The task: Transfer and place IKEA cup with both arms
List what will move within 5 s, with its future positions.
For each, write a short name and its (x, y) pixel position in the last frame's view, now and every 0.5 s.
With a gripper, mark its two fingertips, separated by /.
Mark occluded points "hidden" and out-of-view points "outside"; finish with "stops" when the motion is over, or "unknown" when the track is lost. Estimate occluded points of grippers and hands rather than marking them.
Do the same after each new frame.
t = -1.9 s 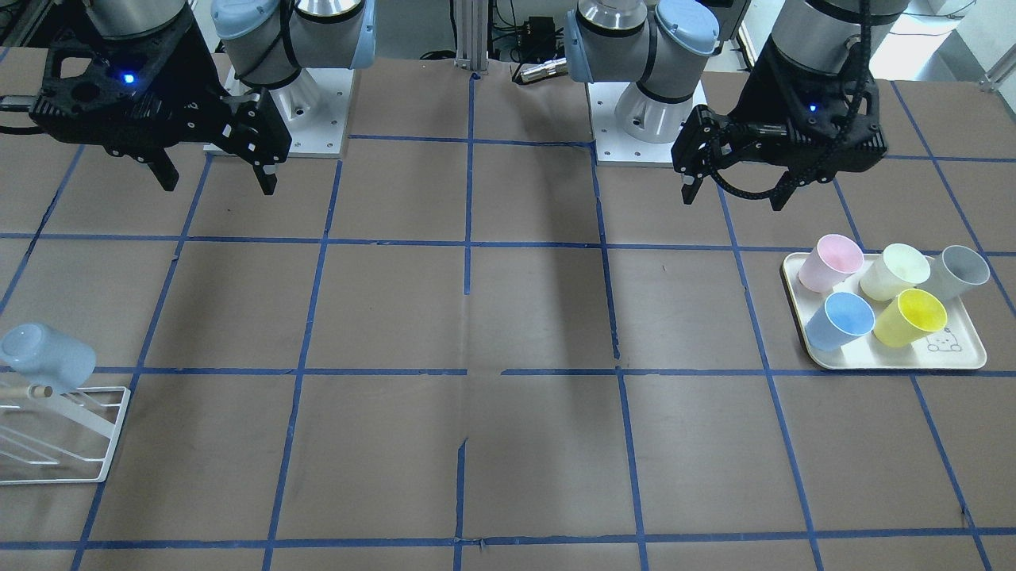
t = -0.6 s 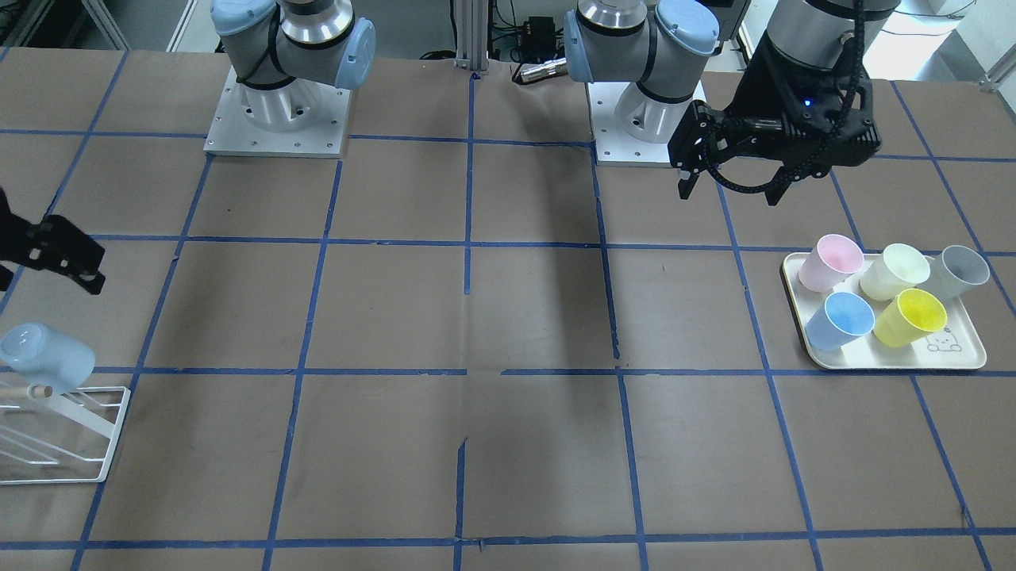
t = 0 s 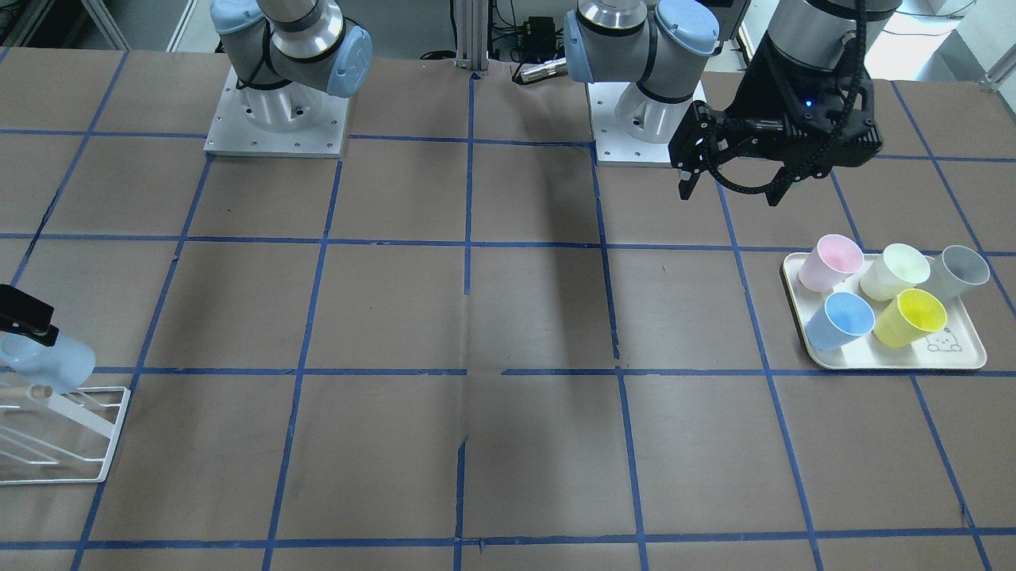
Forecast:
light blue cup: (48, 357) (48, 357) (48, 357) (48, 357) (49, 358) (49, 358) (42, 328) (35, 297) (107, 242) (203, 178) (299, 115)
robot's left gripper: (766, 201)/(686, 195) (766, 201)/(686, 196) (766, 202)/(687, 196) (766, 202)/(687, 196) (767, 203)/(688, 197) (767, 203)/(687, 197) (768, 202)/(688, 197) (768, 202)/(689, 197) (765, 203)/(686, 196) (758, 207)/(685, 196) (708, 210)/(659, 185)
robot's right gripper: (56, 335)/outside (61, 335)/outside (70, 337)/outside (76, 343)/(6, 347) (76, 346)/(9, 350) (69, 350)/(21, 352) (55, 343)/(5, 345) (47, 292)/outside (77, 219)/(22, 222) (188, 155)/(141, 170) (300, 93)/(278, 120)

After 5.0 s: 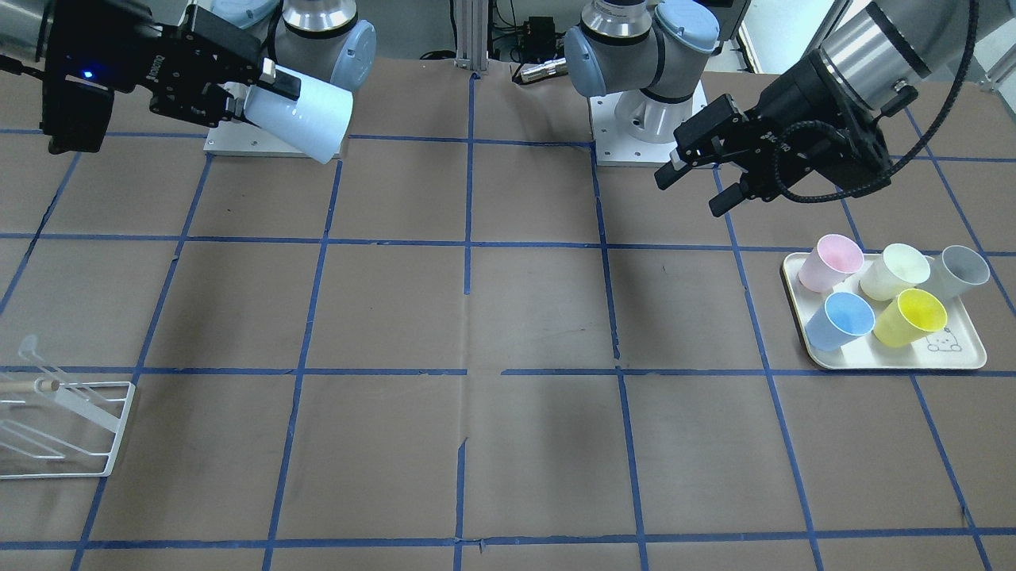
light blue cup: (300, 114) (350, 86) (399, 57) (427, 42) (433, 41) (442, 39) (452, 37) stops
robot's left gripper: (707, 210)/(658, 185) (607, 206)/(595, 167) (525, 156)/(527, 98) (495, 142)/(498, 80) (489, 132)/(499, 66) (483, 127)/(494, 62) (463, 105)/(475, 34) (457, 91)/(468, 25) (454, 84)/(462, 28) (451, 72)/(456, 39) (451, 58)/(452, 53)
robot's right gripper: (301, 92)/(279, 119) (344, 36)/(337, 65) (399, 29)/(390, 56) (420, 24)/(411, 52) (422, 23)/(413, 52) (425, 22)/(416, 53) (442, 19)/(431, 50) stops

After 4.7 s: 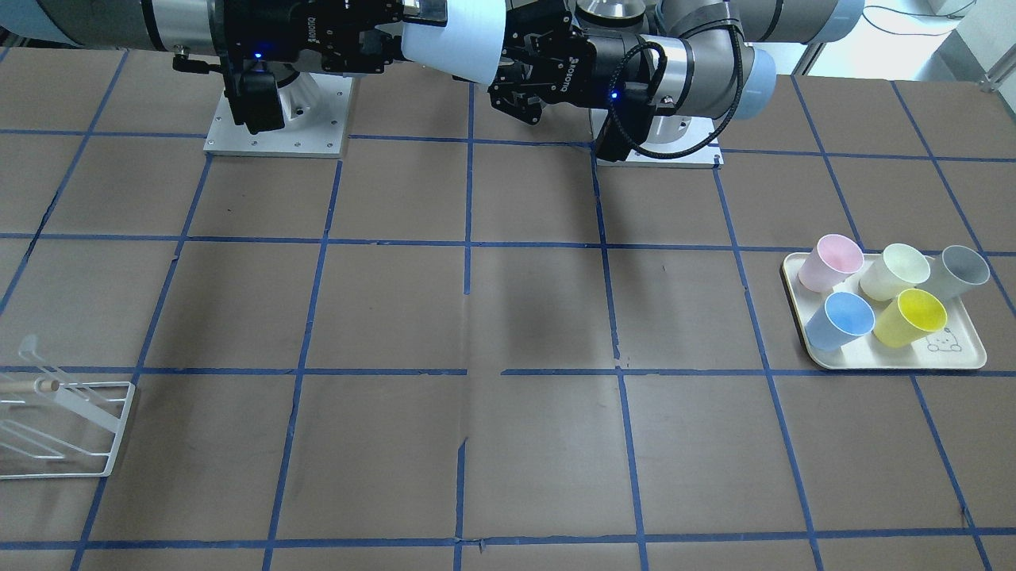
light blue cup: (456, 35) (457, 31) (460, 29) (480, 69) (539, 112) (660, 158) (782, 205) (862, 242) (916, 272) (969, 302) (988, 319)
robot's left gripper: (451, 69)/(454, 42) (452, 56)/(452, 53) (451, 56)/(452, 53) (458, 81)/(458, 78) (532, 158)/(531, 156) (656, 217)/(655, 216) (791, 228)/(789, 227) (931, 239)/(929, 239) outside outside (1012, 329)/(1010, 328)
robot's right gripper: (445, 18)/(433, 50) (440, 11)/(425, 55) (436, 7)/(421, 55) (388, 19)/(379, 66) (345, 49)/(318, 95) (303, 100)/(250, 129) (277, 142)/(200, 156) (262, 170)/(176, 176) (263, 187)/(175, 190) (261, 207)/(172, 209) (255, 224)/(165, 224)

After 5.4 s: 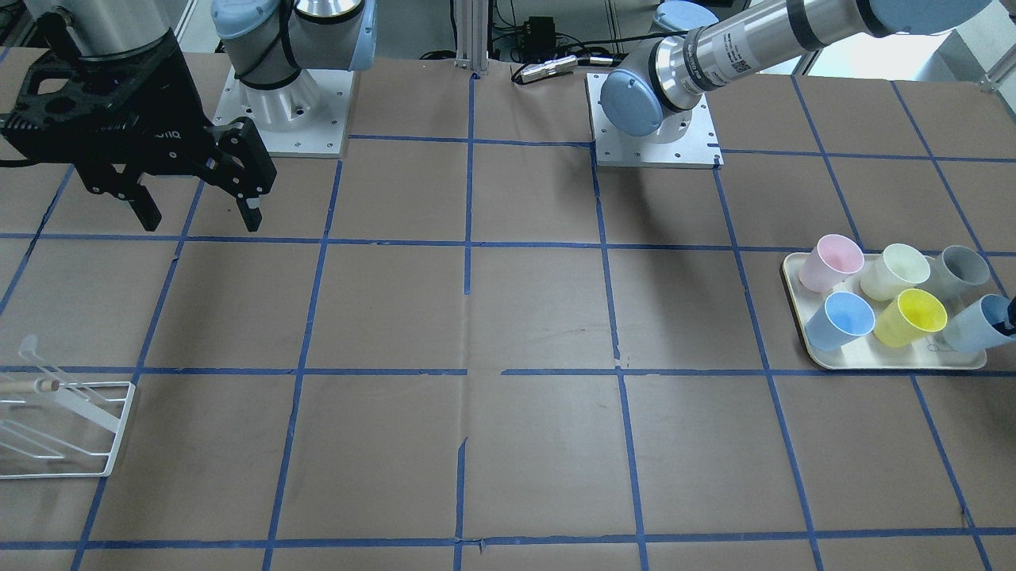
robot's left gripper: (1000, 334)/(996, 332) (1005, 341)/(978, 328) (1008, 340)/(978, 326) outside/(994, 322) outside outside/(997, 293) (899, 254)/(843, 240) (777, 211)/(714, 203) (719, 207)/(645, 207) (745, 197)/(669, 199) (750, 197)/(674, 197)
robot's right gripper: (254, 225)/(163, 225) (252, 221)/(162, 221) (252, 204)/(162, 202) (255, 202)/(167, 201) (259, 201)/(171, 200) (266, 195)/(179, 195) stops

